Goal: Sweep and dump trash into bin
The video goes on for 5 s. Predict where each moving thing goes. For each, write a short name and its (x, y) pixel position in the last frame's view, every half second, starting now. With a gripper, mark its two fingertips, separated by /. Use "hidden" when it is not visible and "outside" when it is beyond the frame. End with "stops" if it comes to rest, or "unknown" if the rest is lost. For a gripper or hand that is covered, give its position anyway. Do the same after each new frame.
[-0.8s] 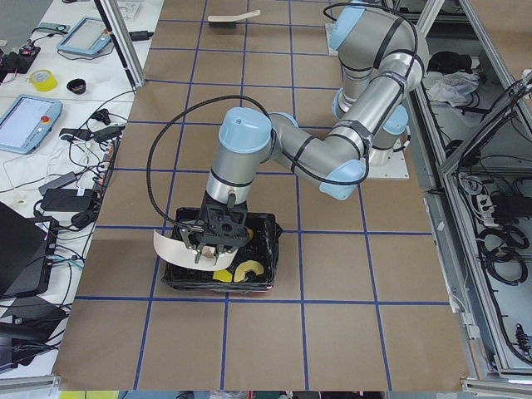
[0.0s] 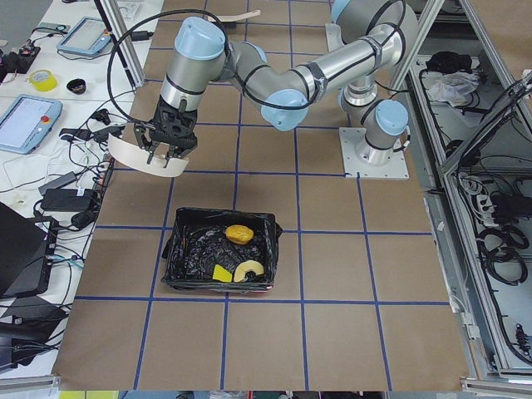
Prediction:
beige dustpan: (149, 156) (168, 141) (187, 125) (199, 120) (202, 124) (205, 129) (206, 132) stops
robot's left gripper: (163, 167)/(150, 164) (164, 138)/(152, 136) (184, 131)/(174, 130) (192, 141)/(183, 142) (200, 148)/(192, 150) (199, 148)/(190, 149) (199, 149)/(191, 149) (205, 146)/(197, 146) (203, 148)/(195, 148) stops

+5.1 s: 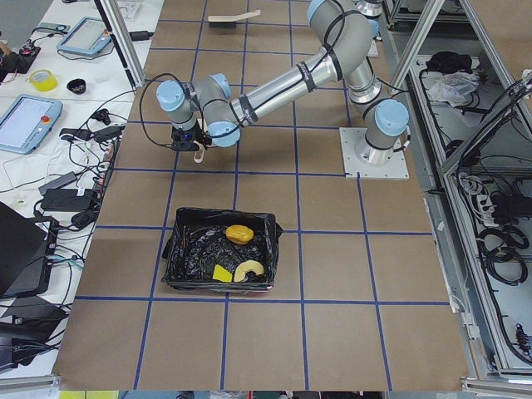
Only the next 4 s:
robot's left gripper: (206, 148)/(192, 148) (206, 142)/(186, 142) (201, 128)/(176, 124) (197, 114)/(175, 102) (196, 96)/(182, 80) (196, 81)/(187, 65) (208, 58)/(209, 41) (231, 60)/(237, 46) (237, 60)/(242, 45)

